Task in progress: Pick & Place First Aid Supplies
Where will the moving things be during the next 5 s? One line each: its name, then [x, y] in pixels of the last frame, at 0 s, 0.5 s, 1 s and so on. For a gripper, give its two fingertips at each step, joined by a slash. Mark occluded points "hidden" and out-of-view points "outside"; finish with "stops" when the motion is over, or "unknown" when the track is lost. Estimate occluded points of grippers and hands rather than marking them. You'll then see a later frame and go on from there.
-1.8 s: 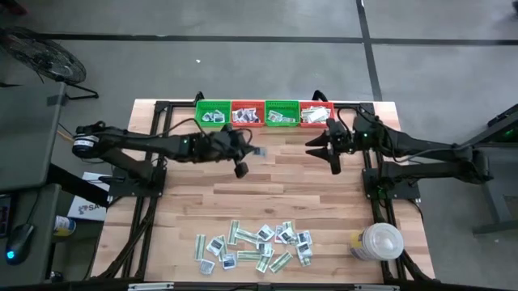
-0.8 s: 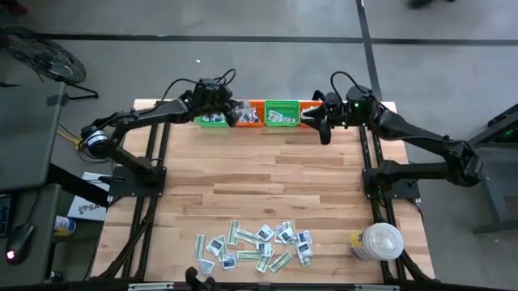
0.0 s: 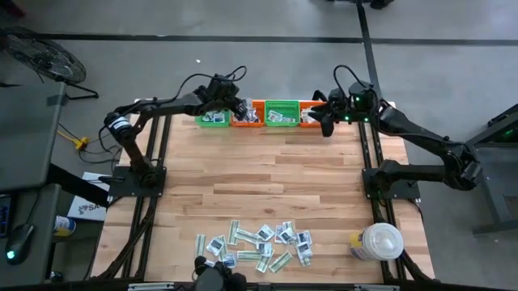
robot's left gripper: [242, 101]/[242, 101] [242, 102]/[243, 103] [242, 100]/[246, 104] [241, 121]/[244, 126] [242, 153]/[244, 159] [231, 181]/[233, 187] [225, 200]/[228, 206] [223, 211]/[226, 216] [225, 217]/[229, 224] [226, 218]/[230, 222] [229, 220]/[234, 224]
robot's right gripper: [308, 114]/[310, 109] [309, 115]/[311, 111] [308, 120]/[310, 115] [308, 127]/[309, 122] [310, 143]/[310, 137] [310, 160]/[310, 154] [313, 164]/[312, 157] [322, 169]/[322, 163] stops

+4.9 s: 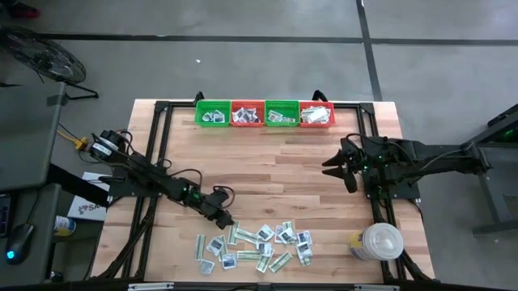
wrapped bandage strip: [233, 232] [233, 233] [233, 233] [233, 234] [233, 232] [235, 223] [241, 202] [249, 179] [256, 155] [261, 132] [264, 121]
robot's left gripper: [229, 220]/[234, 224] [229, 221]/[233, 225] [233, 223]/[238, 228] [233, 224]/[236, 227] [234, 225]/[234, 225] [239, 215]/[239, 215] [242, 200]/[242, 200] [247, 171]/[247, 171] [251, 139]/[251, 139] [253, 124]/[253, 124] [255, 115]/[255, 115]
robot's right gripper: [322, 172]/[322, 166] [321, 171]/[321, 165] [321, 171]/[321, 165] [321, 172]/[321, 166] [321, 172]/[321, 166] [321, 172]/[321, 166] [321, 172]/[321, 165] [319, 166]/[319, 159] [304, 160]/[304, 153] [287, 149]/[289, 139] [278, 136]/[279, 126]

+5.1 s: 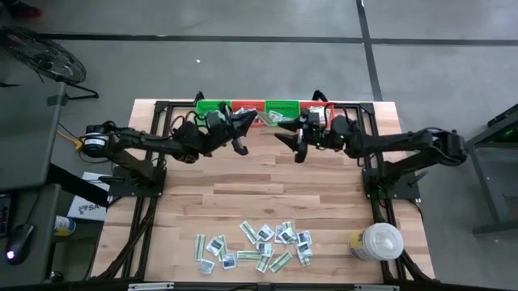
wrapped bandage strip: [265, 119] [268, 120] [269, 120] [270, 118] [276, 111] [301, 104] [313, 111] [312, 115] [312, 115] stops
robot's left gripper: [257, 113]/[257, 113] [260, 114]/[260, 114] [260, 114]/[260, 114] [262, 115]/[262, 115] [256, 105]/[262, 115] [253, 94]/[259, 104] [243, 79]/[247, 88] [233, 75]/[236, 84] [228, 77]/[229, 87] [229, 87]/[227, 96] [244, 118]/[241, 126]
robot's right gripper: [275, 133]/[276, 124] [270, 128]/[272, 119] [271, 123]/[272, 120] [272, 123]/[272, 123] [279, 116]/[279, 116] [308, 104]/[308, 104] [317, 107]/[317, 107] [319, 109]/[319, 109] [322, 109]/[322, 107] [320, 107]/[323, 101] [318, 108]/[322, 102]

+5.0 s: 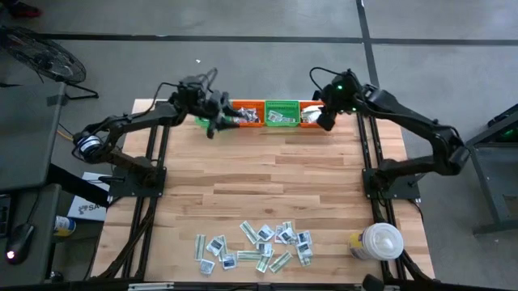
wrapped bandage strip: [249, 232] [249, 232] [249, 232] [249, 232] [249, 232] [249, 232] [250, 231] [252, 226] [261, 205] [281, 170] [299, 142]
robot's left gripper: [244, 118]/[241, 126] [251, 166]/[251, 175] [242, 192]/[244, 203] [245, 211]/[246, 220] [245, 221]/[246, 229] [243, 221]/[244, 229] [239, 220]/[240, 223] [239, 221]/[239, 221] [241, 201]/[241, 201] [269, 163]/[269, 163] [298, 137]/[298, 137]
robot's right gripper: [318, 108]/[322, 102] [328, 127]/[330, 121] [332, 148]/[334, 141] [330, 151]/[332, 144] [329, 154]/[331, 147] [329, 157]/[330, 150] [330, 158]/[331, 151] [330, 159]/[332, 152] [330, 160]/[331, 153] [324, 157]/[325, 150] [320, 145]/[322, 138]

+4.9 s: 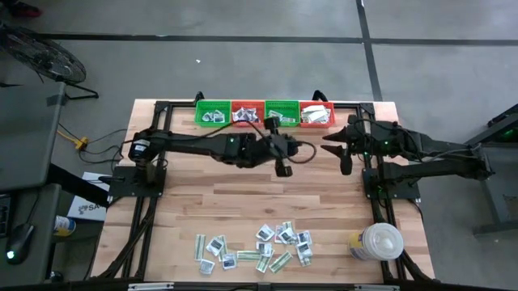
wrapped bandage strip: [298, 143] [303, 140] [309, 137] [311, 135] [309, 132] [310, 126] [312, 120] [314, 114] stops
robot's left gripper: [295, 140]/[295, 140] [304, 132]/[304, 132] [303, 133]/[303, 133] [303, 133]/[303, 133] [298, 124]/[300, 135] [259, 111]/[260, 122] [245, 114]/[246, 125] [247, 119]/[248, 129] [247, 118]/[245, 127] stops
robot's right gripper: [320, 146]/[322, 139] [314, 144]/[316, 137] [314, 137]/[315, 135] [315, 136]/[315, 136] [316, 134]/[316, 134] [320, 122]/[320, 122] [317, 117]/[317, 117] [319, 110]/[319, 110] [314, 107]/[314, 107] [318, 111]/[318, 111] [318, 111]/[318, 111]

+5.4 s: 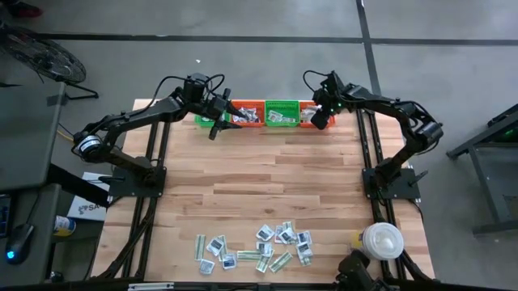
robot's left gripper: [245, 117]/[242, 127] [246, 117]/[243, 126] [252, 130]/[250, 139] [252, 160]/[252, 170] [234, 199]/[234, 209] [211, 222]/[209, 232] [205, 234]/[202, 243] [203, 238]/[200, 248] [204, 235]/[202, 245] [200, 235]/[199, 245] [198, 236]/[198, 238]
robot's right gripper: [316, 115]/[320, 110] [318, 109]/[324, 101] [316, 107]/[322, 99] [324, 122]/[328, 112] [334, 140]/[335, 129] [333, 144]/[333, 133] stops

